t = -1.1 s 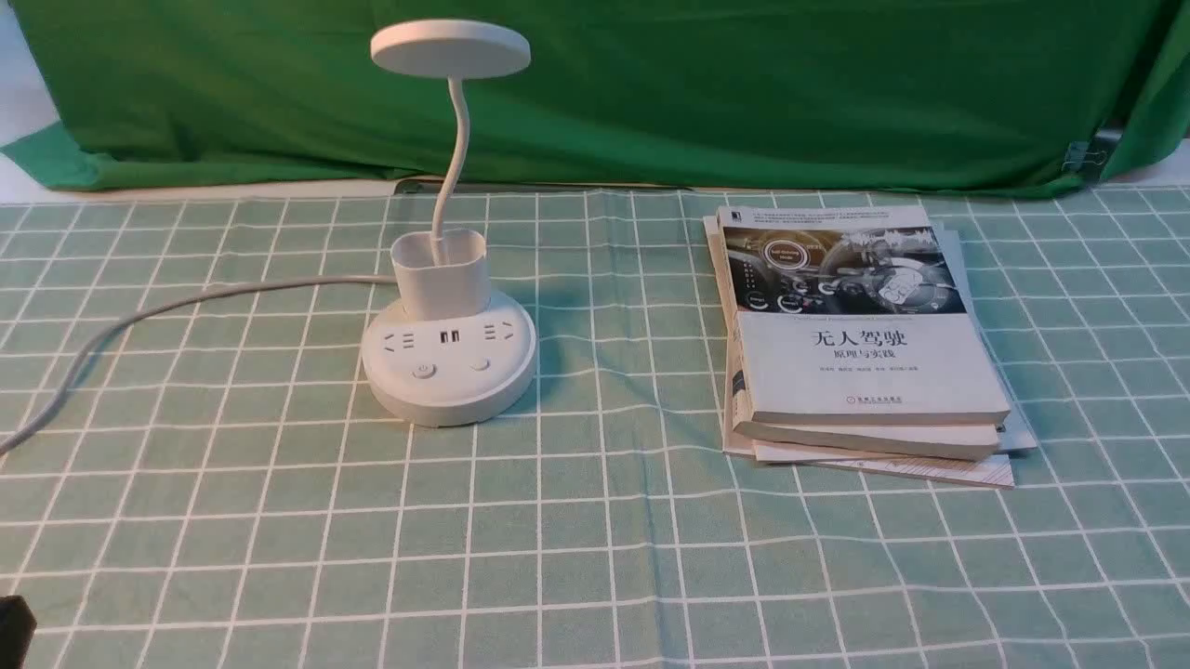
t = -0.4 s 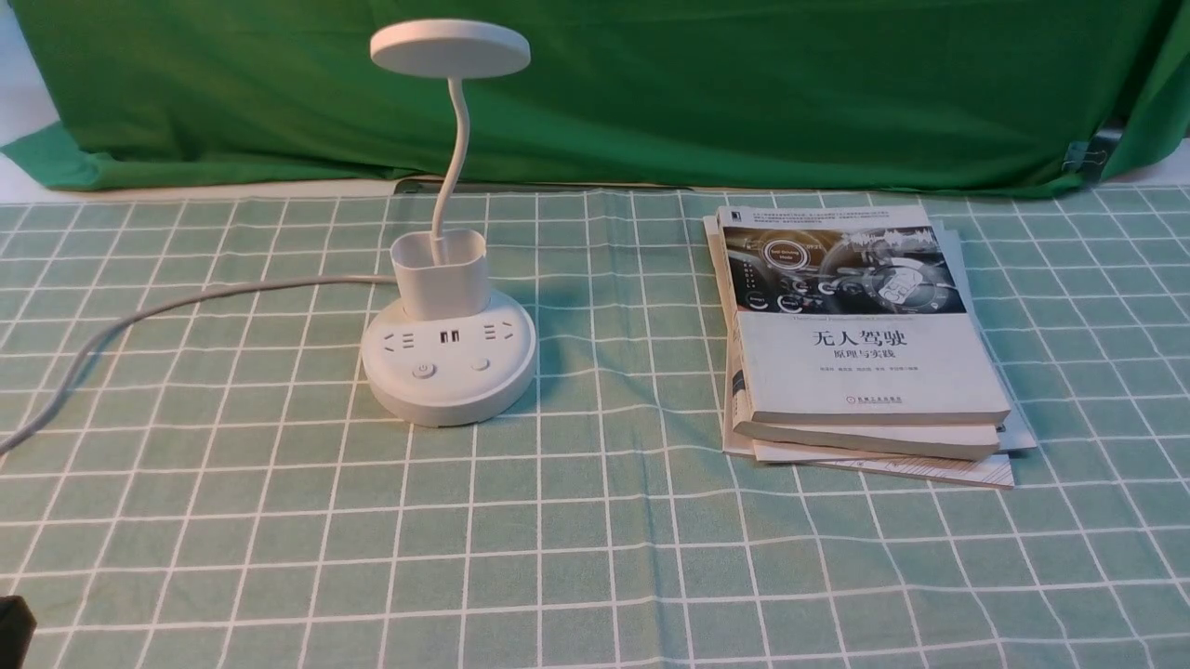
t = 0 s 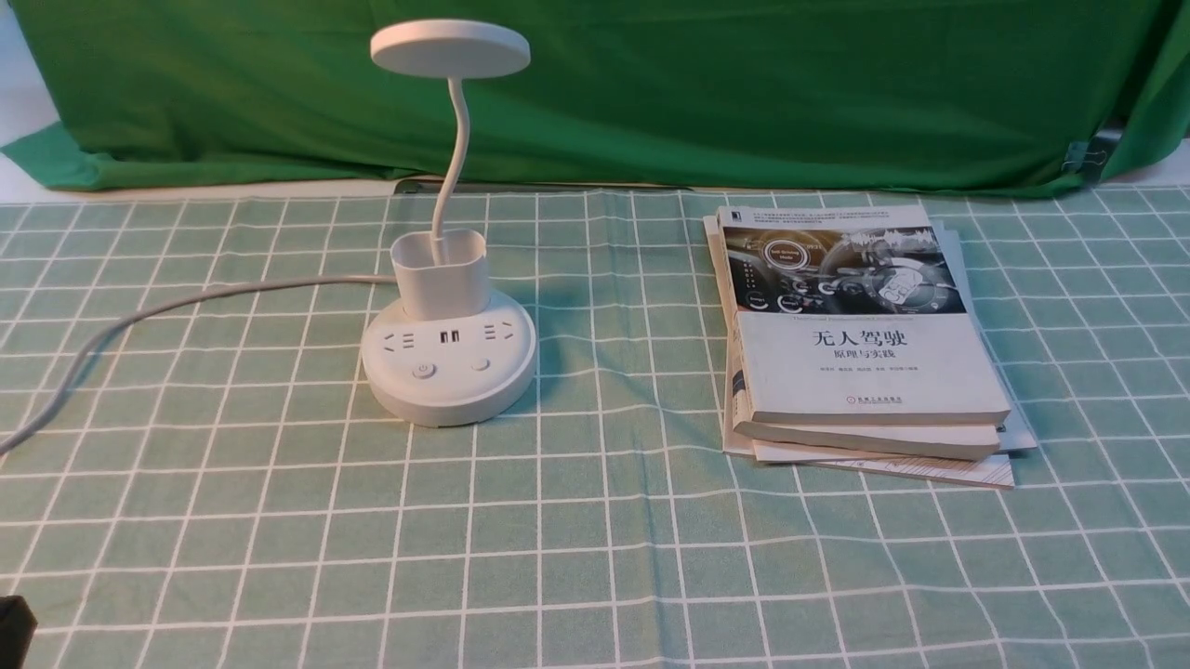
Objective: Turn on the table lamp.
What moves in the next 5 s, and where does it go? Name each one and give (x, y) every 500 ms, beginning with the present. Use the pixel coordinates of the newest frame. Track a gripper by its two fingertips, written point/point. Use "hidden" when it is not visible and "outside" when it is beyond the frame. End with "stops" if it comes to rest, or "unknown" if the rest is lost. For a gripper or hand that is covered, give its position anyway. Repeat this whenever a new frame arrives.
robot's left gripper: (32, 599)/(33, 599) (17, 585)/(17, 585) outside outside (257, 455)/(258, 455) (469, 382)/(469, 382) (491, 336)/(491, 336) (491, 354)/(491, 354) (410, 336)/(410, 336) (227, 410)/(227, 410) (154, 461)/(154, 461)

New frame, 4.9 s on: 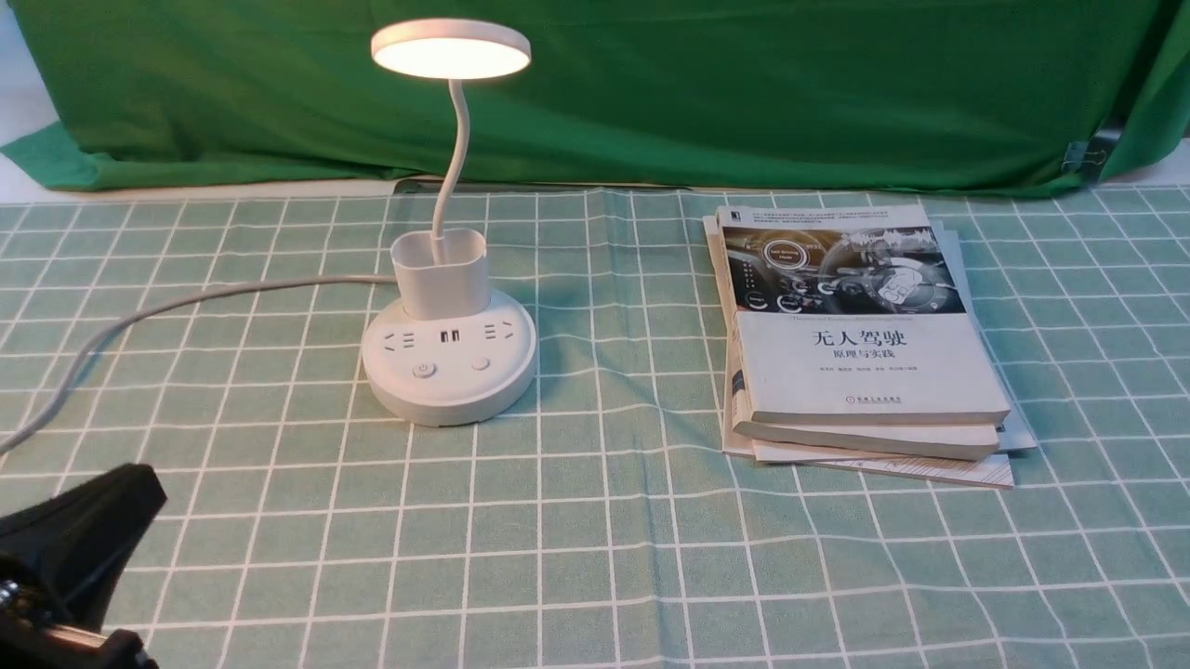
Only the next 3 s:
robot's left gripper: (170, 481)/(170, 481) outside (36, 585)/(36, 585) stops

